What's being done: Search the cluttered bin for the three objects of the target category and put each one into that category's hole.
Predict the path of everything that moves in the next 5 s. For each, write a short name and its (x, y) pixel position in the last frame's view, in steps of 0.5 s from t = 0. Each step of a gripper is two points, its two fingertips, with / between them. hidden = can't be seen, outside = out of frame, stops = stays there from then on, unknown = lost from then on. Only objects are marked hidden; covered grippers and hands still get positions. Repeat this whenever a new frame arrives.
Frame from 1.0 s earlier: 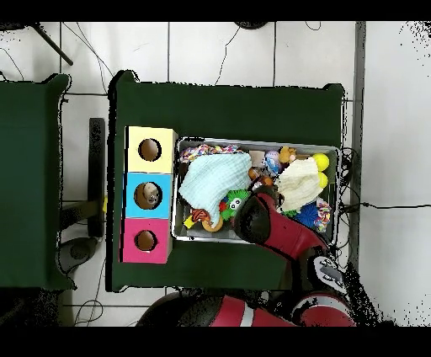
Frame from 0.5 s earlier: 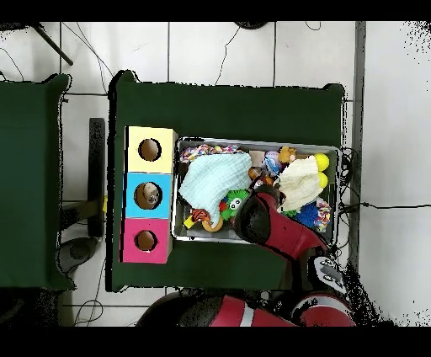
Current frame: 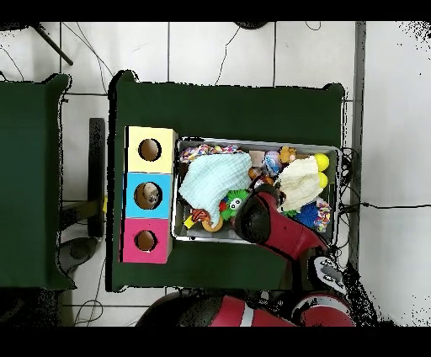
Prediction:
gripper: (270, 176)/(280, 183) (270, 175)/(280, 182) (267, 168)/(277, 176) (253, 166)/(263, 175) (250, 178)/(259, 187) (256, 184)/(264, 193) (261, 183)/(269, 193) (263, 182)/(271, 191) (267, 182)/(275, 192) (267, 181)/(275, 191) (264, 176)/(272, 186)

